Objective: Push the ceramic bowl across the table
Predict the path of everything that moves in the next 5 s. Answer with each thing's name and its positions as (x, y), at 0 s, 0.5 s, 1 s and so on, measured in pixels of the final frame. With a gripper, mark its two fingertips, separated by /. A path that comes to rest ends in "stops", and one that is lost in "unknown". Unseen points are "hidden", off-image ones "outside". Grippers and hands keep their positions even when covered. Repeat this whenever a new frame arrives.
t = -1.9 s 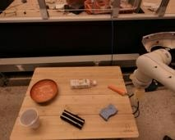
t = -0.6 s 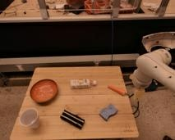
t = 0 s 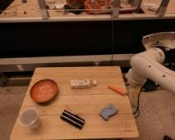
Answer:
robot's right gripper: (130, 99)/(125, 80) (118, 95)/(112, 76) (107, 93)/(100, 74) (95, 91)/(87, 73) (88, 90)/(79, 73) (81, 89)/(72, 73) (78, 88)/(68, 73) (74, 88)/(63, 73) (71, 87)/(61, 73) (70, 86)/(59, 72) (68, 85)/(57, 73)

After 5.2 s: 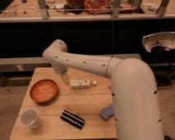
orange ceramic bowl: (44, 91) (44, 91) (44, 91) (44, 91) (44, 91) (44, 91) (44, 91) (44, 91) (44, 91) (43, 89) (42, 87)
robot's right gripper: (67, 86)/(57, 73) (65, 86)/(54, 74) (63, 86)/(52, 74) (62, 86)/(53, 76) (61, 87)/(53, 79) (57, 86)/(55, 84) (54, 89)/(53, 88) (54, 91)/(53, 90) (56, 94)/(55, 93) (52, 96)/(50, 95) (49, 97)/(48, 96)

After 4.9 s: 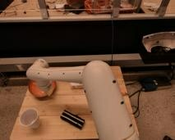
robot's right gripper: (49, 97)/(47, 96) (52, 99)/(50, 98) (49, 99)/(47, 99) (53, 100)/(52, 99) (50, 100)/(49, 99) (50, 100)/(48, 100) (50, 101)/(48, 101) (46, 103)/(44, 102) (47, 104)/(45, 104) (47, 105)/(45, 105) (45, 107)/(43, 106)

